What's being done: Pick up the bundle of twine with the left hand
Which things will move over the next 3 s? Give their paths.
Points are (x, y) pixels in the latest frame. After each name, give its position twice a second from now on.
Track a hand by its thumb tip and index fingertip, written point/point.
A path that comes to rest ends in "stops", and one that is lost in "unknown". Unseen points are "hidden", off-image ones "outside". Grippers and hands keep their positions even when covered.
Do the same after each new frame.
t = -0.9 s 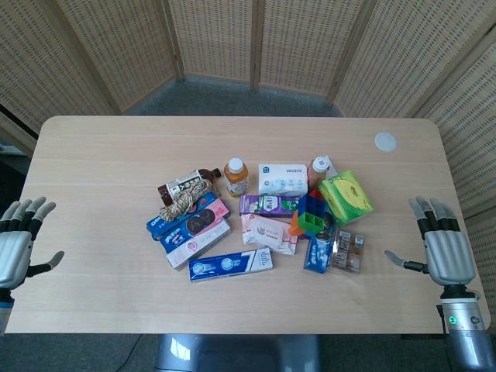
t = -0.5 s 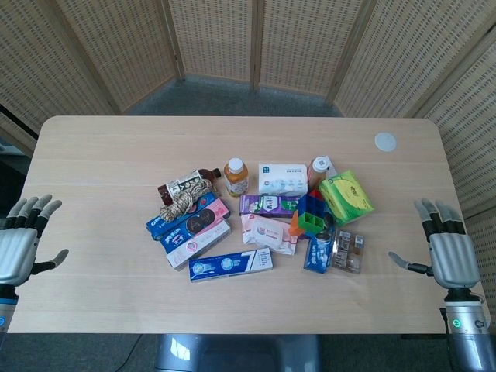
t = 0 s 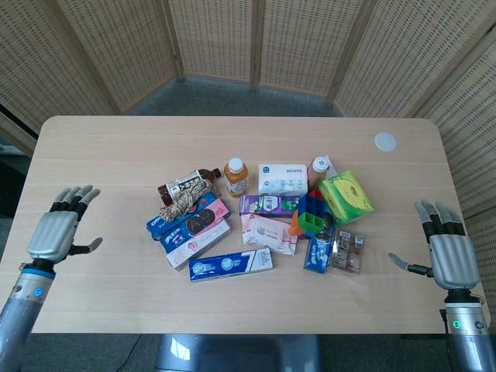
bundle of twine: (186, 199) (186, 199) (186, 199) (186, 206) (173, 198) (151, 183) (129, 168)
dark brown bottle with white label: (188, 185) (188, 185) (188, 185) (188, 187) (184, 191) stops
left robot hand: (101, 239)/(99, 191) (153, 228)/(156, 181) (178, 229)/(188, 184) (187, 213)/(185, 195) (170, 208)/(172, 185) (148, 191)/(149, 170) (129, 170)/(126, 156)
right robot hand: (389, 254)/(416, 203) (401, 257)/(432, 206) (413, 261)/(447, 211) (415, 261)/(450, 212) (410, 259)/(443, 209) (403, 259)/(434, 208) (397, 260)/(427, 209)

